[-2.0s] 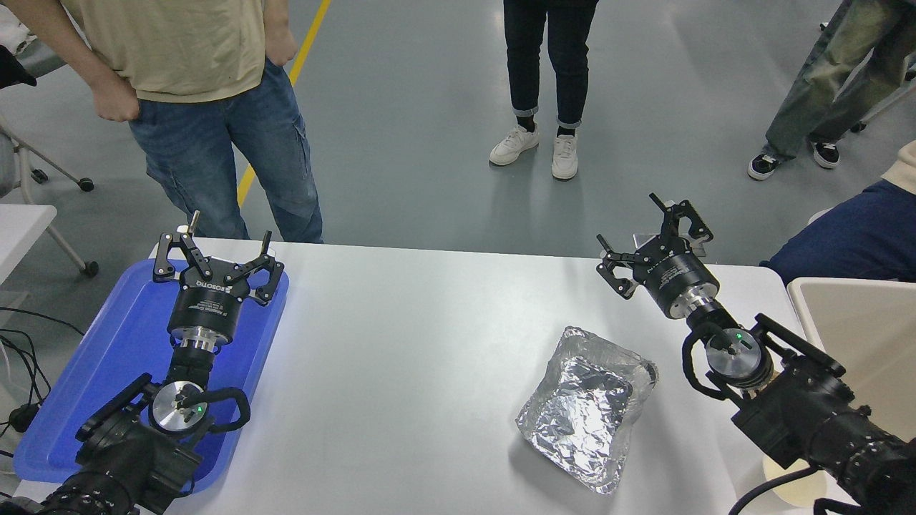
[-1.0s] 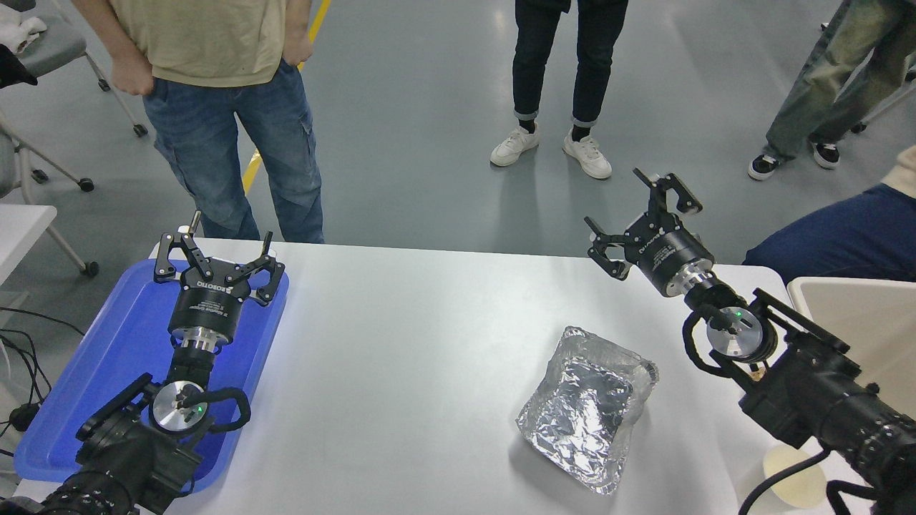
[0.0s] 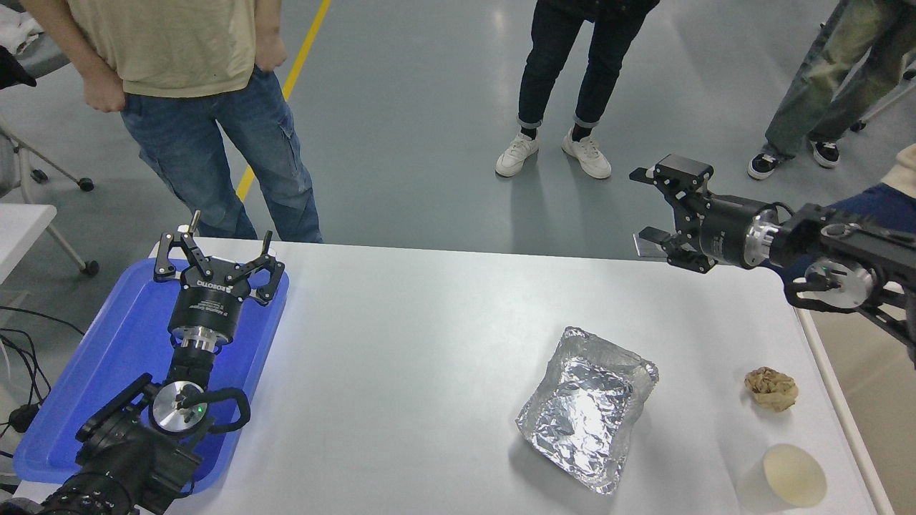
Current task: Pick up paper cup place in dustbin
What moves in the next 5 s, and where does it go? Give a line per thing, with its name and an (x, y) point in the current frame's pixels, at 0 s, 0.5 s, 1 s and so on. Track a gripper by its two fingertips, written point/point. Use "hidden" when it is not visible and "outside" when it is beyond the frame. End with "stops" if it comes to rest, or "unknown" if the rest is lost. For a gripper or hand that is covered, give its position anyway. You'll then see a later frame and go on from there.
robot's right gripper: (631, 182)/(642, 234) (620, 225)/(653, 265) (648, 273)/(703, 293) (702, 318)/(776, 329) (671, 303)/(752, 321) (692, 295)/(778, 304) (715, 299)/(802, 308) (875, 400)/outside (841, 452)/(914, 464) (813, 477)/(880, 489) (817, 493)/(818, 493)

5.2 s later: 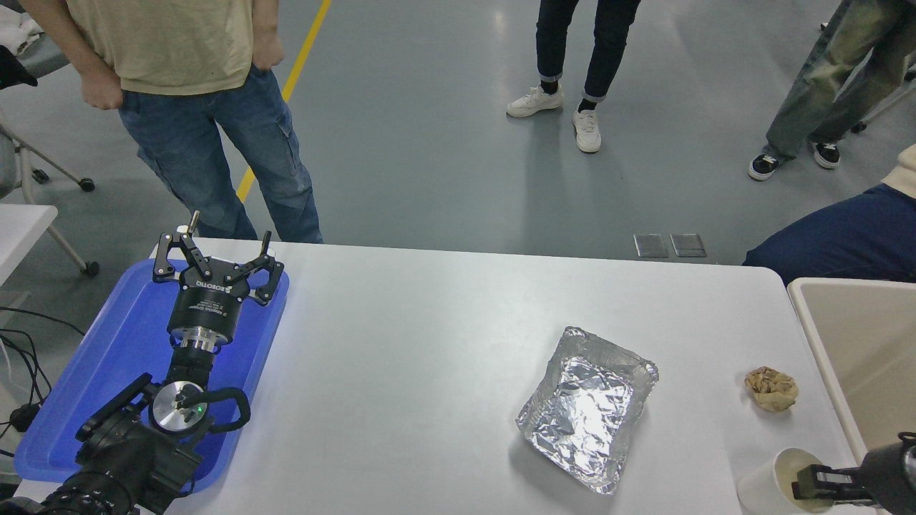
white paper cup: (787, 484) (801, 488) (854, 466) (884, 446) (863, 394) (830, 332) (806, 272) (831, 213) (909, 248) hidden hidden
robot's right gripper: (814, 496)/(814, 496) (816, 501)/(816, 501) (867, 484)/(867, 484) outside (892, 427)/(892, 427) (843, 343)/(843, 343) (813, 269)/(813, 269) (833, 204)/(833, 204) outside outside outside

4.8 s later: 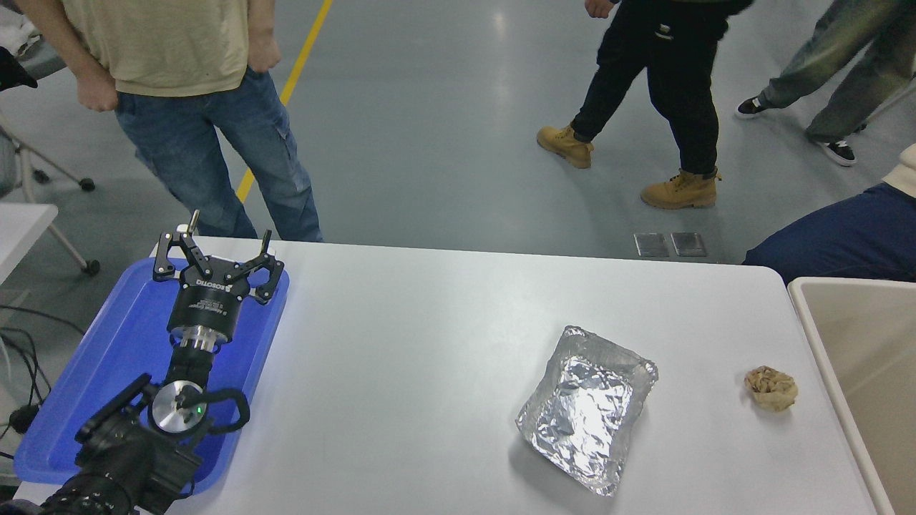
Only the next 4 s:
robot's right gripper: outside outside outside (910, 390)/outside (879, 351)/outside (873, 350)/outside (812, 298)/(879, 313) (766, 262)/(831, 270) (780, 286)/(857, 288)

